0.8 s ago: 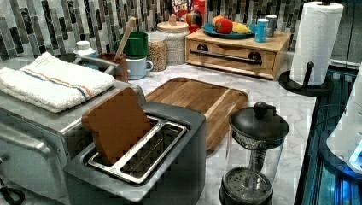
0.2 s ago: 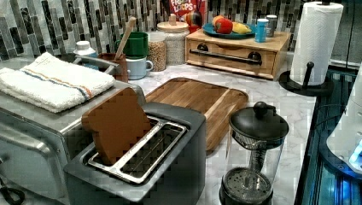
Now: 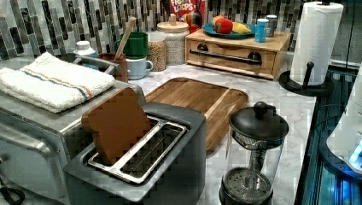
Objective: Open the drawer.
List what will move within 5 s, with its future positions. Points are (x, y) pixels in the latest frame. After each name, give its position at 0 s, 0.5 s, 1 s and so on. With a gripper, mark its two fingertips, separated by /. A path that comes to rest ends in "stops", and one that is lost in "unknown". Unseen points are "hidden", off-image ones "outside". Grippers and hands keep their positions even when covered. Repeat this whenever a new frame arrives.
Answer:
black robot gripper: outside (178, 20)/(200, 13) (194, 30)/(212, 23) (212, 35)/(227, 30) (210, 40)/(223, 34) (204, 46)/(216, 39) (204, 51)/(217, 43) (207, 57)/(219, 48) (216, 69)/(227, 58) (214, 68)/(228, 58) (203, 66)/(219, 57)

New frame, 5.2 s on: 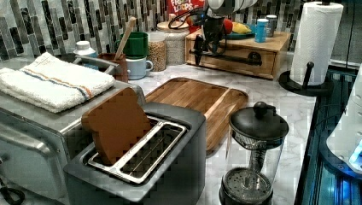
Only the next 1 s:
wooden drawer with black handle: (235, 54) (232, 58) (226, 65)
black robot gripper: (197, 65)/(214, 56) (189, 71)/(205, 63) (176, 78)/(193, 69)

